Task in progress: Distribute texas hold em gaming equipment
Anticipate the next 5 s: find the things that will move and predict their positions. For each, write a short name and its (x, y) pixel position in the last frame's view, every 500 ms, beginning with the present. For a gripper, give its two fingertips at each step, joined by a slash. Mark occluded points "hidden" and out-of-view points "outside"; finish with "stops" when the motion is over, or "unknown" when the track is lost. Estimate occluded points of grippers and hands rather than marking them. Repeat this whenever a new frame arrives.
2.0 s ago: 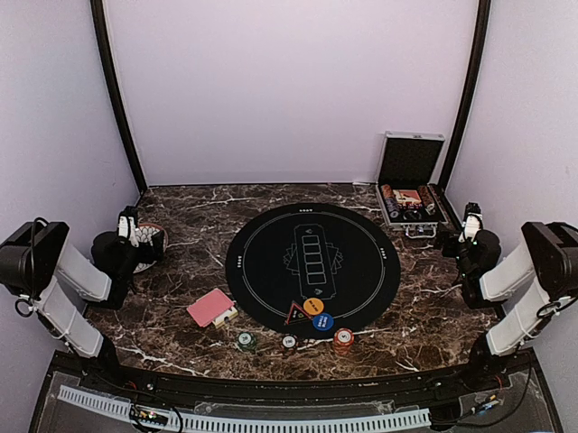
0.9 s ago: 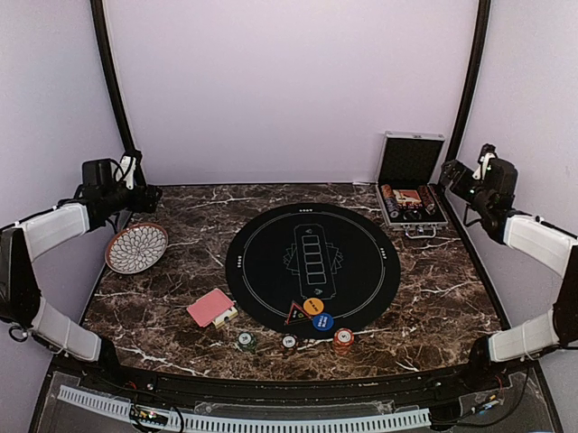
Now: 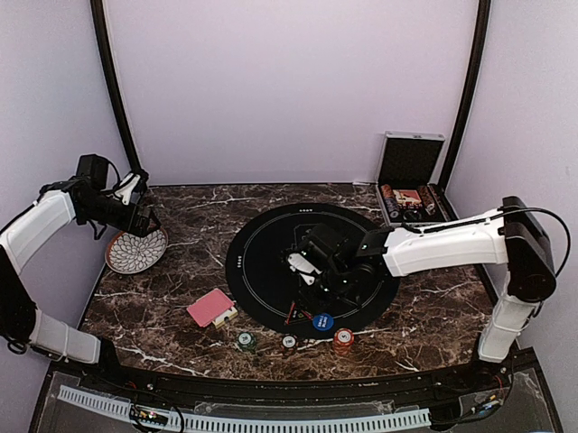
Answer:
red and black triangular marker: (295, 314) (295, 314) (295, 314) (288, 310) (274, 302) (254, 281) (242, 265) stops
left gripper: (160, 223)/(146, 234) (159, 222)/(145, 233) (159, 217)/(144, 228) (158, 212)/(142, 223) (158, 209)/(142, 221) (158, 210)/(142, 222) (159, 213)/(142, 223) stops
right gripper: (303, 309)/(327, 304) (297, 322)/(318, 324) (297, 321)/(315, 325) (289, 316)/(302, 321) (274, 309)/(289, 315) (255, 288)/(267, 296) (248, 272)/(258, 282) (259, 268)/(269, 280) (295, 306)/(320, 302) (304, 317)/(326, 311) (308, 315)/(324, 310)

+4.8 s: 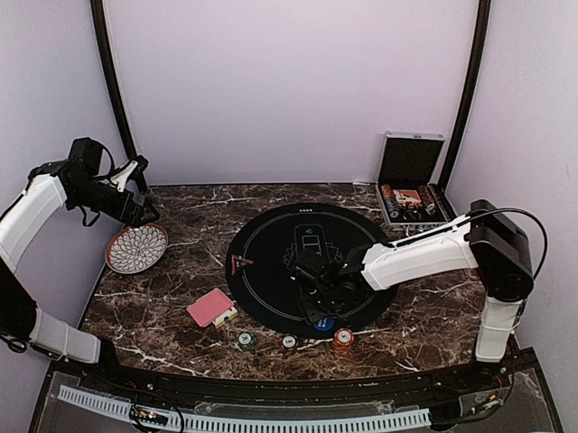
orange big blind button: hidden hidden hidden (307, 280) hidden hidden hidden hidden hidden hidden (303, 224)
right gripper: (308, 317)/(324, 311) (308, 312)/(324, 307) (303, 294)/(320, 290) (301, 266)/(324, 262) (297, 288)/(321, 284) (300, 294)/(318, 290) (298, 281)/(314, 277) (295, 262)/(312, 258) (295, 239)/(312, 236) (296, 246)/(317, 243) (300, 272)/(323, 269)

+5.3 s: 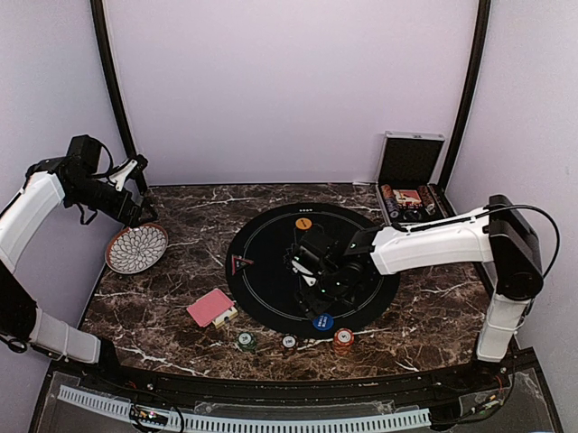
right gripper: (305, 312)/(330, 309) (313, 325)/(335, 318) (315, 328)/(333, 322) (320, 326)/(337, 321) (326, 324)/(343, 318) (331, 321)/(349, 316) (329, 325)/(350, 322) (329, 334)/(352, 330) (331, 346)/(354, 338) (333, 346)/(355, 338) (335, 347)/(354, 340)

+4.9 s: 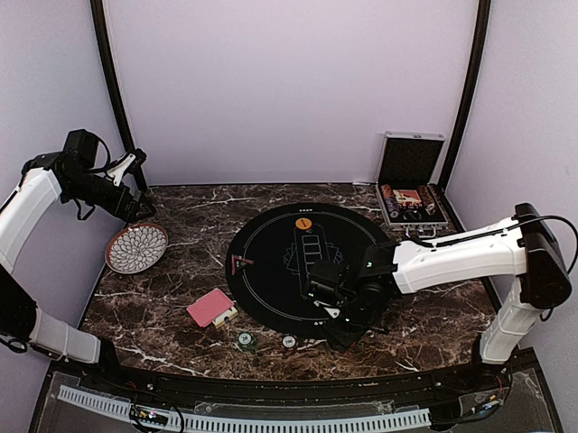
small stack of red poker chips: hidden hidden hidden hidden (327, 263) (323, 237) stops
right gripper: (335, 347)/(354, 340) (337, 345)/(353, 341) (337, 342)/(353, 338) (329, 314)/(346, 310) (318, 264)/(335, 260) (314, 236)/(331, 233) (314, 231)/(333, 228) (314, 229)/(334, 223) (320, 273)/(341, 265) (329, 340)/(351, 331) (332, 344)/(352, 336)

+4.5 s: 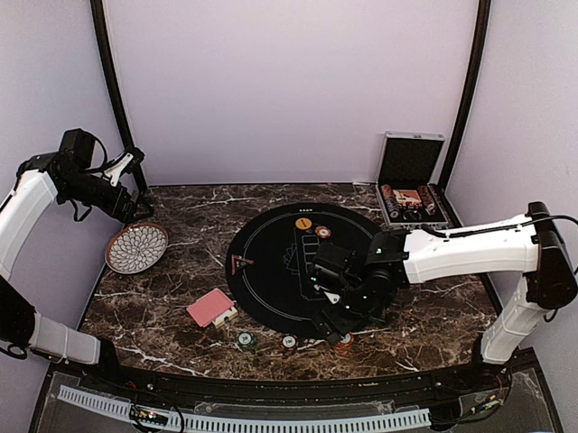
small stack of red poker chips: (343, 339) hidden hidden hidden hidden hidden hidden hidden (256, 281) stops
right gripper: (329, 340)/(351, 331) (332, 344)/(352, 336) (335, 346)/(353, 340) (336, 343)/(352, 338) (325, 329)/(342, 324) (274, 296)/(290, 293) (248, 283)/(265, 279) (248, 284)/(265, 280) (250, 279)/(271, 273) (291, 303)/(311, 295) (325, 333)/(347, 325)

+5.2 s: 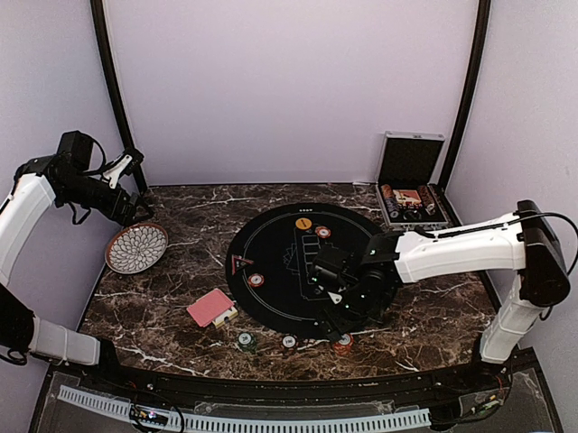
small stack of red poker chips: (343, 342) (343, 342) (343, 342) hidden hidden hidden hidden (362, 294) (362, 298) stops
right gripper: (329, 339)/(351, 330) (331, 343)/(353, 335) (333, 347)/(354, 339) (334, 348)/(353, 342) (335, 347)/(352, 341) (335, 331)/(352, 326) (344, 307)/(361, 302) (354, 294)/(370, 290) (353, 299)/(370, 294) (354, 301)/(373, 296) (352, 297)/(373, 291)

